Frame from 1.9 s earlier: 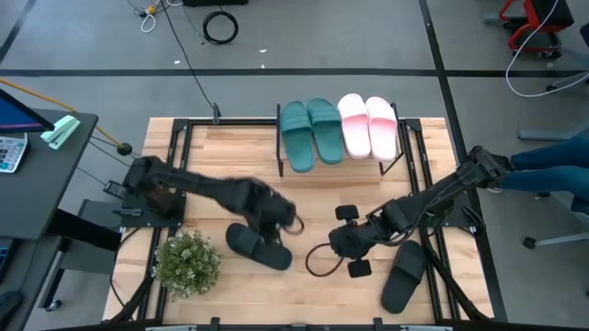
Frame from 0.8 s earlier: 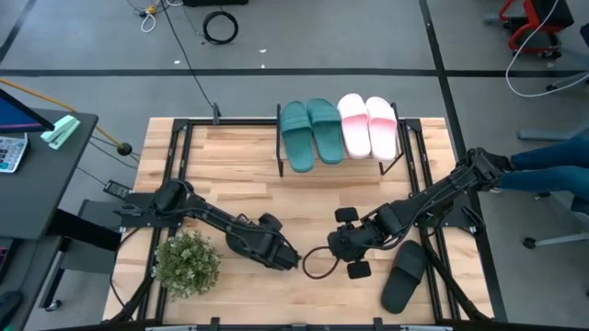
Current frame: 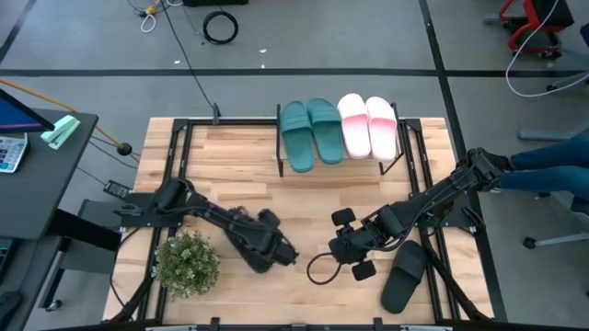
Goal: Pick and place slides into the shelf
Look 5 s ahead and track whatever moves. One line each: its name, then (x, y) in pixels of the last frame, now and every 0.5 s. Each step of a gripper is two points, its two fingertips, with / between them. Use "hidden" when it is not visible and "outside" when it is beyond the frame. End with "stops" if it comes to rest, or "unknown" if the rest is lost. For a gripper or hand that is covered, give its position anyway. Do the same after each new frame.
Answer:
black slide sandal: (248, 242) (278, 215) (299, 195) (299, 188) (299, 186) (299, 188) (299, 190) (299, 183) (298, 170) (298, 158) (297, 153)
robot's left gripper: (251, 228)/(252, 228) (292, 205)/(293, 206) (303, 185)/(303, 186) (299, 168)/(299, 169) (299, 173)/(300, 177) (301, 191)/(303, 203) (305, 217)/(307, 223) (307, 215)/(307, 216) (300, 199)/(300, 199) (301, 188)/(301, 188) (303, 205)/(304, 208)
robot's right gripper: (340, 256)/(336, 247) (339, 256)/(336, 247) (339, 256)/(336, 247) (338, 256)/(337, 247) (338, 256)/(336, 246) (338, 255)/(336, 246) (339, 258)/(338, 249) (348, 271)/(346, 262) (352, 277)/(349, 267) (351, 275)/(348, 265) (384, 282)/(386, 273)

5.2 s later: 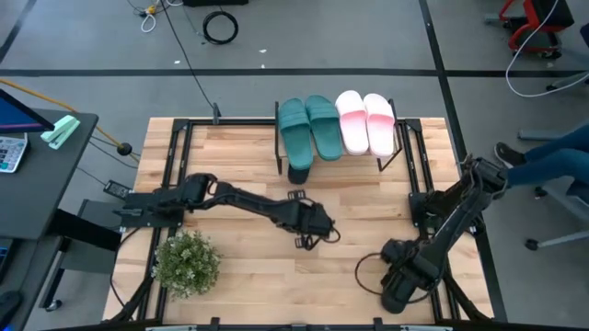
black slide sandal: (404, 277) (406, 278) (406, 279) (404, 278) (402, 273) (396, 267) (375, 253) (345, 224) (330, 190) (329, 173) (326, 162)
robot's left gripper: (304, 215)/(305, 218) (314, 214)/(315, 217) (314, 208)/(315, 210) (314, 209)/(315, 210) (314, 210)/(315, 212) (306, 210)/(306, 210) (283, 199)/(283, 199) (277, 173)/(277, 173) (258, 131)/(259, 131) (237, 111)/(237, 111) (237, 111)/(238, 112)
robot's right gripper: (401, 272)/(407, 266) (411, 271)/(417, 265) (407, 275)/(412, 269) (406, 269)/(411, 263) (406, 264)/(410, 258) (410, 255)/(411, 255) (379, 253)/(379, 252) (348, 211)/(348, 211) (335, 178)/(335, 178) (335, 150)/(335, 150) (329, 157)/(330, 154)

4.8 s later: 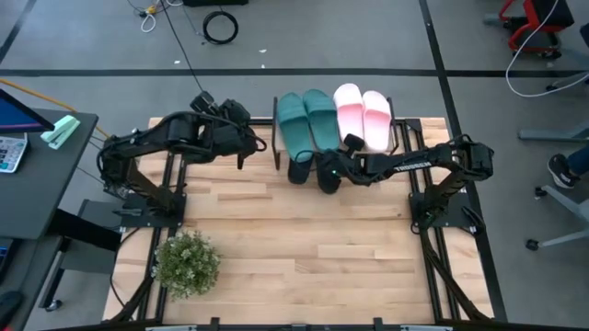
black slide sandal: (328, 163) (324, 162) (324, 162) (324, 162) (326, 154) stops
robot's left gripper: (237, 111)/(238, 112) (238, 112)/(238, 112) (240, 116)/(240, 116) (241, 115)/(242, 116) (241, 115)/(242, 116) (241, 115)/(242, 116) (246, 124)/(246, 124) (241, 154)/(242, 155) (214, 146)/(215, 148) (223, 179)/(224, 180) (243, 193)/(244, 195)
robot's right gripper: (333, 151)/(333, 151) (328, 162)/(331, 156) (320, 195)/(322, 189) (311, 199)/(311, 199) (315, 188)/(315, 188) (314, 189)/(314, 189) (333, 193)/(333, 193) (351, 191)/(352, 191) (388, 195)/(388, 194) (387, 214)/(386, 213) (381, 216)/(380, 215)

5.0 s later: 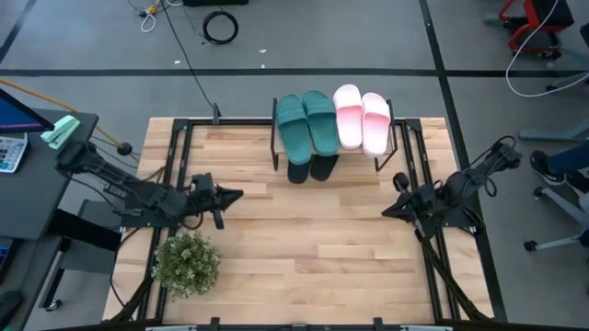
robot's left gripper: (243, 193)/(244, 195) (232, 172)/(232, 174) (233, 173)/(234, 174) (235, 178)/(235, 179) (229, 173)/(230, 174) (228, 178)/(228, 178) stops
robot's right gripper: (381, 216)/(380, 215) (391, 209)/(390, 208) (382, 214)/(382, 213) (375, 214)/(374, 213) stops

